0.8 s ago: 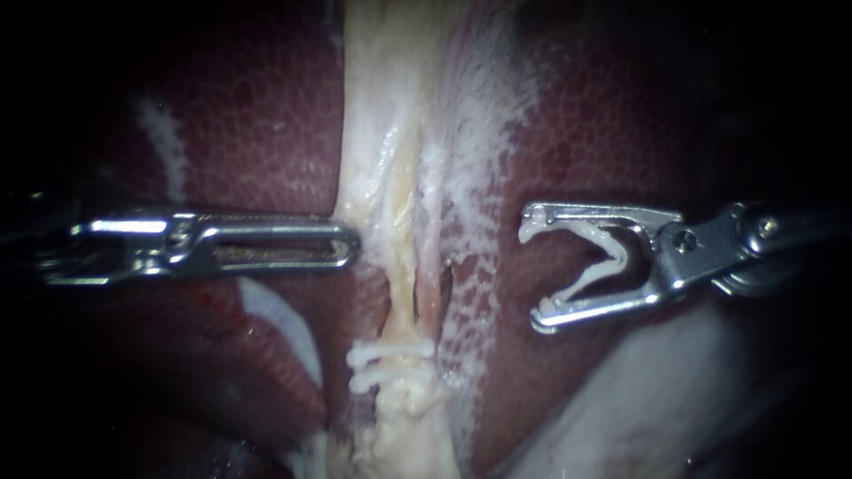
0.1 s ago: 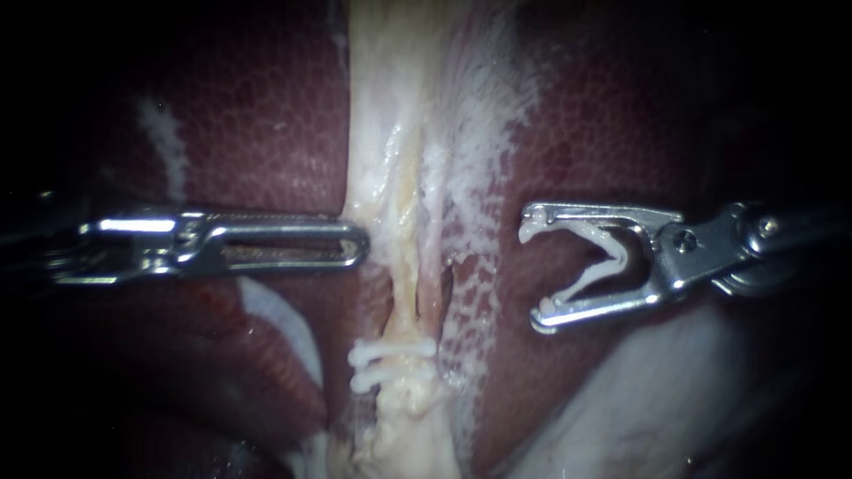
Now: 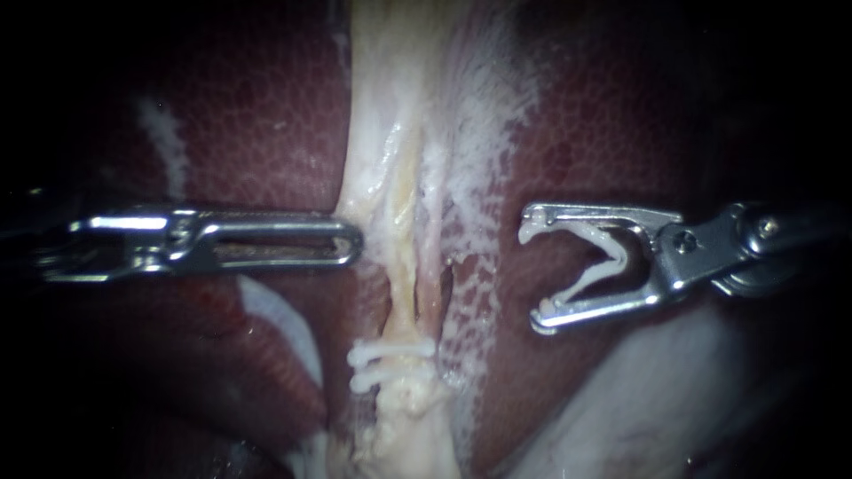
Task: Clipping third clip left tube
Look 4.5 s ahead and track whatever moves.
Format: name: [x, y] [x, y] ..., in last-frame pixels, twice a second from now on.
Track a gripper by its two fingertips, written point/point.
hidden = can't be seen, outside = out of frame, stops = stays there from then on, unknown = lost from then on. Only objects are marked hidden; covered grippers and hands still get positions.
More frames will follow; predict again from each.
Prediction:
white surgical clip: [576, 259] [512, 289] [453, 313] [416, 312] [383, 317] [370, 342] [346, 339] [346, 310] [345, 287] [348, 281]
pale gallbladder neck with duct: [401, 180] [375, 176] [354, 173] stops
left gripper: [363, 243]/[358, 239] [322, 228]/[317, 224] [289, 216]/[284, 213] [291, 221]/[286, 217] [293, 225]/[288, 221] [294, 226]/[289, 222] [300, 228]/[294, 224] [301, 228]/[296, 224] stops
right gripper: [523, 214]/[532, 322] [461, 250]/[469, 343] [406, 278]/[410, 359] [377, 277]/[369, 358] [350, 283]/[335, 363] [328, 312]/[327, 391] [300, 310]/[313, 387] [299, 283]/[306, 356] [300, 274]/[301, 321] [304, 277]/[305, 306]

